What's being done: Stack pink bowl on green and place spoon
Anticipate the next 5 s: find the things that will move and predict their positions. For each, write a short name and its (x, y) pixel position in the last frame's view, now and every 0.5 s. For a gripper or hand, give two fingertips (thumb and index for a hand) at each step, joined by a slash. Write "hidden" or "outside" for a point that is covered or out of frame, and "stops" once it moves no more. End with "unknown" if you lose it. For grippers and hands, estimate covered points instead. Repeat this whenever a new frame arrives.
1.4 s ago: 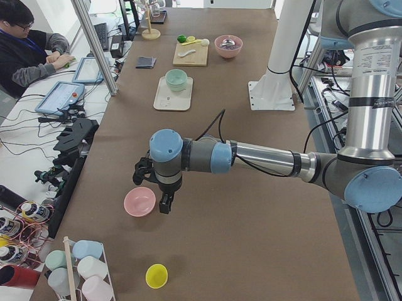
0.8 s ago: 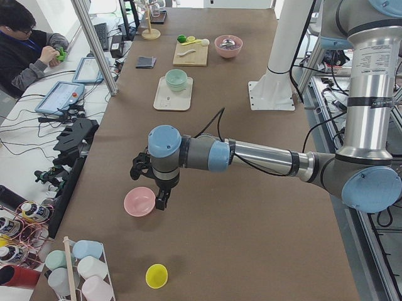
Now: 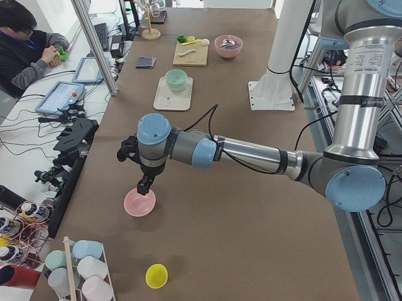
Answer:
hand on the left: (55, 50)/(60, 53) (55, 50)/(59, 53) (55, 50)/(59, 53) (54, 50)/(59, 53) (50, 48)/(54, 50) (43, 43)/(46, 43) (41, 39)/(45, 40) (40, 35)/(44, 36) (39, 32)/(43, 33) stops
hand on the right: (55, 58)/(51, 65) (55, 59)/(51, 65) (55, 59)/(51, 65) (55, 59)/(51, 65) (51, 52)/(49, 58) (43, 39)/(43, 42) (41, 35)/(41, 36) (40, 31)/(38, 30) (38, 29)/(36, 26) stops
robot's left gripper: (146, 192)/(158, 172) (147, 196)/(158, 175) (144, 203)/(153, 182) (146, 208)/(155, 186) (146, 208)/(154, 186) (147, 209)/(154, 188) (148, 214)/(154, 193) (146, 221)/(151, 199) (143, 226)/(148, 206) (138, 225)/(142, 205) (140, 230)/(143, 214)
robot's right gripper: outside (198, 3)/outside (195, 6)/(192, 1) (193, 3)/outside (193, 2)/outside (192, 2)/outside (191, 3)/outside (190, 6)/outside stops

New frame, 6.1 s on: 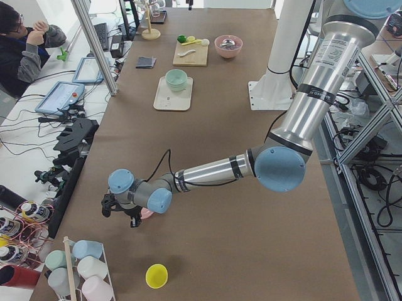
small pink bowl: (139, 204) (138, 181) (137, 158) (136, 135) (151, 105) (168, 75) (171, 75) (173, 75) (176, 75) stops
robot's left gripper: (139, 221)/(139, 217) (139, 219)/(139, 218) (135, 200)/(135, 199) (138, 147)/(138, 146) (162, 99)/(161, 98) (171, 82)/(171, 82) (178, 78)/(178, 77) (176, 82)/(176, 81) (180, 83)/(180, 82) stops

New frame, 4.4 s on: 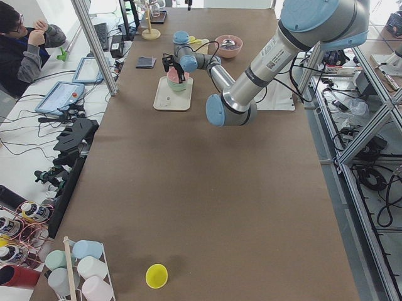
robot's left gripper: (180, 83)/(180, 83) (180, 84)/(179, 83) (179, 87)/(177, 80) (168, 104)/(167, 91) (149, 141)/(153, 126) (144, 189)/(154, 170) (158, 223)/(170, 201) (161, 226)/(173, 204) stops
robot's right gripper: (187, 8)/(185, 2) (187, 8)/(184, 2) (187, 8)/(184, 2) (186, 11)/(184, 5) (187, 15)/(183, 9) (186, 20)/(183, 14) (184, 36)/(181, 31) (187, 49)/(182, 43) (188, 51)/(184, 47) (188, 52)/(185, 48) (188, 52)/(186, 50)

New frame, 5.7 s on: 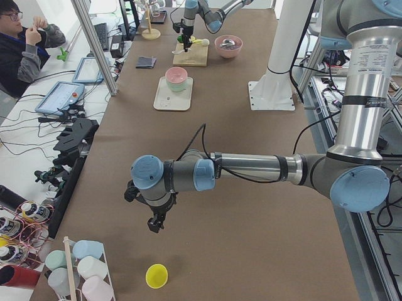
white spoon: (180, 51) (177, 59) (174, 67) (175, 71) (177, 74) (179, 76) stops
robot's left gripper: (162, 227)/(173, 204) (162, 227)/(173, 205) (163, 229)/(174, 207) (164, 230)/(174, 208) (163, 230)/(174, 207) (163, 230)/(174, 207) (166, 229)/(175, 206) (169, 219)/(173, 195) (169, 214)/(172, 190) (173, 217)/(175, 193) (172, 213)/(175, 190)
robot's right gripper: (183, 50)/(182, 49) (180, 52)/(180, 51) (177, 66)/(177, 65) (178, 75)/(178, 73) (179, 74)/(180, 72) (178, 75)/(180, 69) (172, 69)/(175, 59) (164, 46)/(167, 38) (171, 15)/(172, 9) (189, 2)/outside (201, 1)/outside

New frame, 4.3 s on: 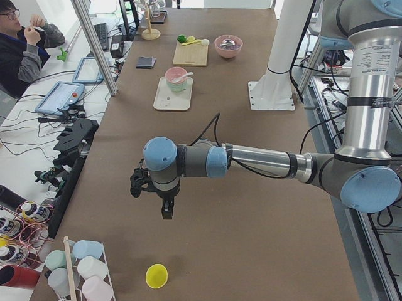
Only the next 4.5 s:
hand on the left: (30, 28)/(33, 26) (30, 27)/(33, 25) (29, 27)/(33, 25) (29, 27)/(33, 25) (29, 28)/(33, 25) (29, 28)/(33, 25) (29, 28)/(33, 24) (31, 30)/(34, 26) (36, 36)/(40, 33) (41, 42)/(45, 40)
hand on the right: (33, 24)/(31, 21) (33, 24)/(31, 20) (33, 23)/(31, 20) (33, 23)/(31, 20) (33, 24)/(31, 20) (34, 23)/(31, 19) (34, 22)/(31, 18) (35, 24)/(33, 20) (40, 32)/(39, 29) (45, 40)/(45, 37)
robot's left gripper: (171, 216)/(173, 192) (173, 215)/(175, 191) (171, 210)/(174, 186) (172, 206)/(175, 182) (172, 205)/(175, 182) (173, 207)/(176, 184) (176, 209)/(179, 186) stops
robot's right gripper: (181, 4)/outside (198, 1)/outside (202, 1)/outside stops

